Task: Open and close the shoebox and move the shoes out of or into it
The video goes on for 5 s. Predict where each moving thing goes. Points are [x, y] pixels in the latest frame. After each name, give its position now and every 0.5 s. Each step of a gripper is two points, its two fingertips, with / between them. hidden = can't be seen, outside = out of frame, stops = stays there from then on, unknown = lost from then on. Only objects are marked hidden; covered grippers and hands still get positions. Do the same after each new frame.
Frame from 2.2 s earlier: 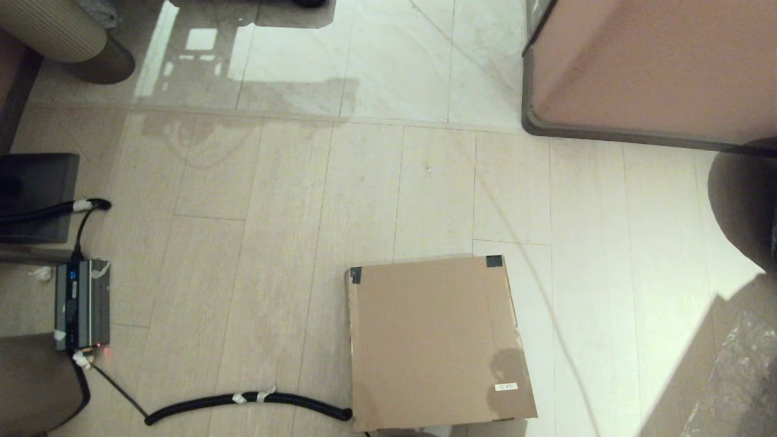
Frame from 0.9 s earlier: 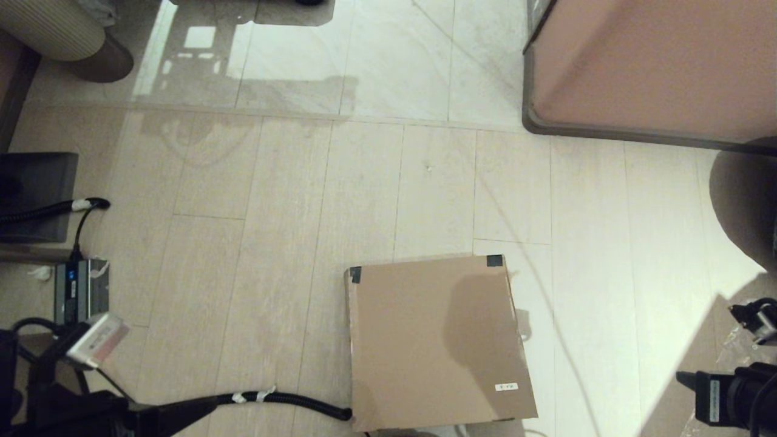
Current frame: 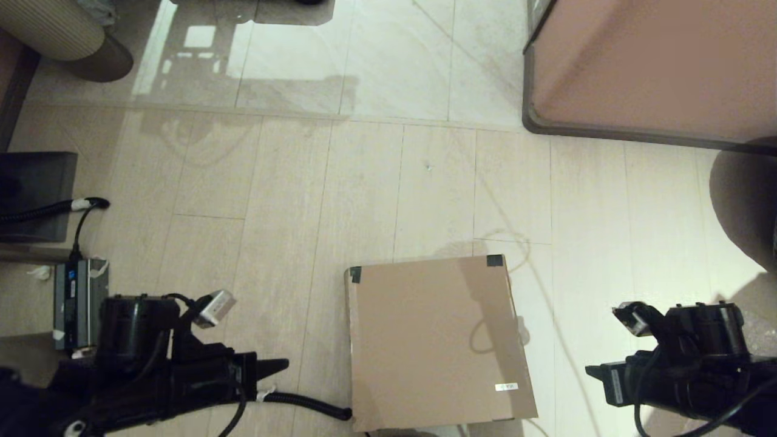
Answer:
robot's left gripper: [277, 372]/[279, 372] [320, 342]/[321, 342] [330, 340]/[331, 340] [345, 341]/[347, 341] [353, 329]/[355, 329] [344, 315]/[346, 315] [339, 330]/[340, 331] [355, 338]/[356, 338] [351, 334]/[353, 334] [342, 330]/[343, 330] [347, 324]/[349, 324]
robot's right gripper: [587, 369]/[589, 368] [555, 348]/[556, 348] [537, 342]/[539, 342] [533, 340]/[534, 339] [520, 341]/[522, 340] [527, 354]/[528, 354] [533, 361]/[534, 361] [531, 377]/[532, 377] [538, 385]/[539, 385] [546, 385]/[548, 385] [544, 375]/[546, 375]

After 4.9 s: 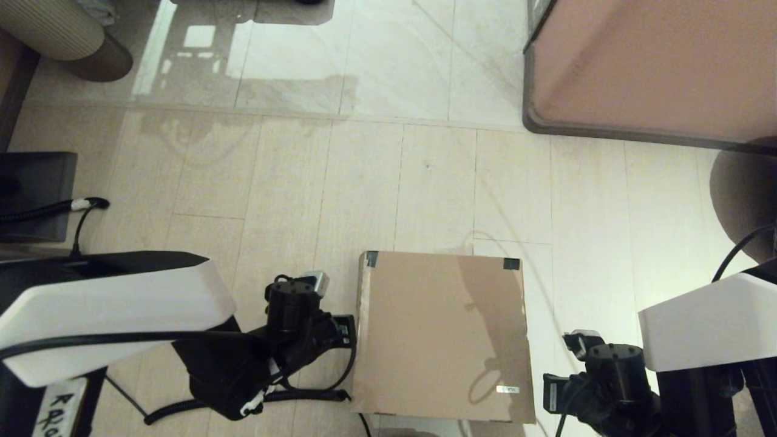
brown cardboard shoebox: [442, 336] [442, 338] [442, 340] [443, 344] [443, 346] [441, 345] [439, 343] [439, 342] [432, 330] [430, 313] [431, 272]
robot's left gripper: [346, 324]/[348, 324] [349, 330]/[350, 330] [353, 335]/[355, 335] [350, 328]/[351, 328] [347, 316]/[348, 316] [351, 292]/[352, 292] [344, 267]/[346, 267] [315, 251]/[316, 250] [301, 247]/[303, 247] [295, 245]/[297, 245] [280, 246]/[281, 246]
robot's right gripper: [546, 375]/[548, 375] [533, 369]/[535, 369] [523, 378]/[525, 379] [530, 391]/[531, 392] [536, 411]/[537, 412] [530, 411]/[531, 412] [524, 403]/[525, 405] [524, 394]/[525, 396] [524, 365]/[525, 366] [528, 320]/[528, 321] [522, 252]/[522, 254]

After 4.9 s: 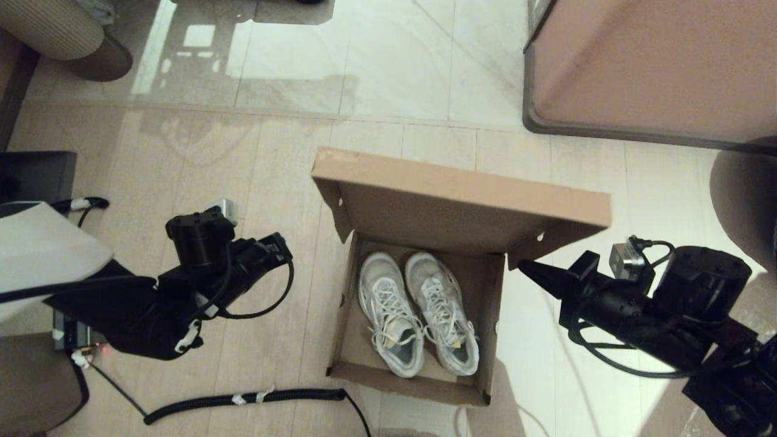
robot's left gripper: [280, 246]/[282, 246] [276, 253]/[277, 253] [246, 270]/[248, 269] [191, 280]/[192, 280] [176, 285]/[178, 284] [171, 280]/[172, 280] [172, 281]/[174, 280] [173, 279]/[175, 278] [172, 280]/[174, 279] [171, 275]/[172, 275] [166, 277]/[168, 276]
robot's right gripper: [522, 262]/[522, 264] [512, 252]/[513, 253] [488, 324]/[490, 325] [441, 327]/[461, 324] [424, 345]/[464, 335] [411, 348]/[456, 336] [399, 340]/[444, 330] [403, 335]/[446, 327] [411, 332]/[454, 325] [425, 331]/[444, 326] [436, 349]/[442, 347]

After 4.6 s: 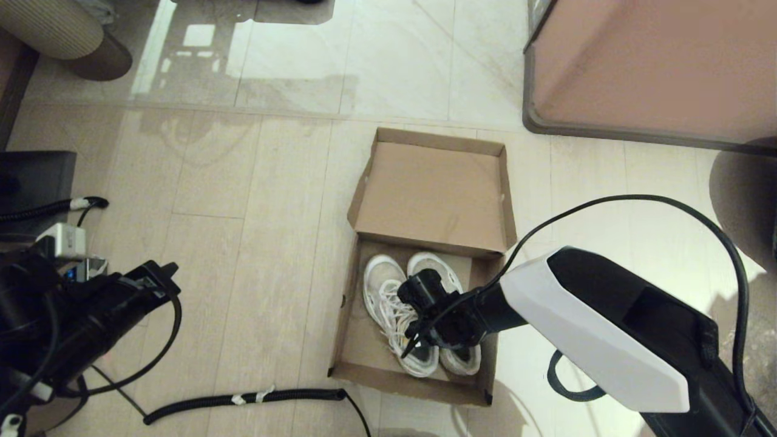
white sneaker: [399, 316] [404, 321] [409, 327] [423, 314] [453, 280] [522, 231] [570, 212] [582, 223] [582, 231] stops
white sneaker: [444, 313] [455, 322] [466, 331] [487, 321] [521, 291] [591, 251] [633, 236] [636, 247] [627, 256] [629, 259] [631, 261]
robot's left gripper: [170, 275]/[172, 274] [164, 277]/[166, 276] [160, 279]/[162, 278] [161, 286]/[163, 285] [157, 301]/[159, 300] [158, 308]/[160, 307] [156, 320]/[158, 319] [159, 326]/[161, 325] [156, 341]/[158, 340] stops
robot's right gripper: [430, 329]/[439, 327] [440, 351]/[446, 349] [441, 342]/[448, 340] [461, 333]/[468, 331] [484, 305]/[492, 304] [559, 254]/[567, 255] [641, 229]/[649, 232] [620, 246]/[627, 249] [612, 247]/[622, 251] [603, 248]/[637, 261] [610, 258]/[658, 274]

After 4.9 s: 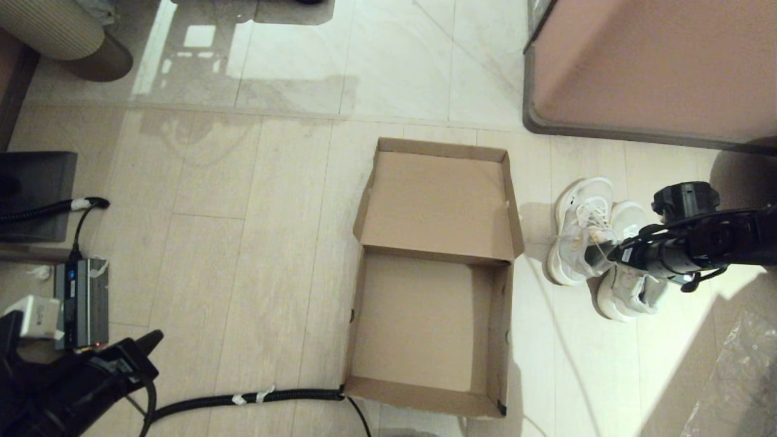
white sneaker: [580, 232] [580, 236] [579, 240] [579, 249] [578, 263] stops
robot's left gripper: [152, 341]/[154, 341] [147, 323]/[149, 322] [150, 311]/[152, 310] [149, 309]/[151, 309] [143, 321]/[145, 320] [138, 322]/[140, 321] [146, 322]/[148, 321] [150, 351]/[152, 350] [148, 367]/[150, 367] outside outside
robot's right gripper: [609, 257]/[654, 273] [595, 247]/[643, 260] [590, 254]/[641, 263] [598, 284]/[653, 292] [611, 300]/[673, 310] [628, 270]/[694, 287] [657, 273]/[733, 290] [719, 346]/outside [715, 434]/outside outside outside

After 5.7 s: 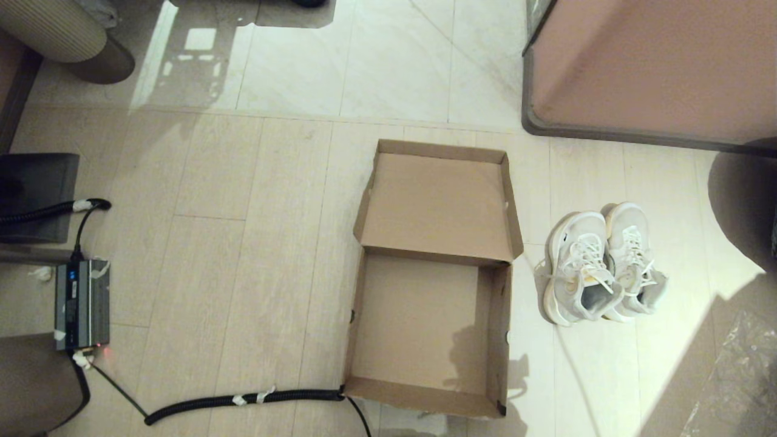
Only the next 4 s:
robot's left gripper: outside outside outside outside outside outside outside [113, 352]/[116, 352] [233, 297]/[235, 297]
robot's right gripper: outside outside outside outside outside outside outside [697, 318]/[708, 321] [635, 286]/[678, 300]

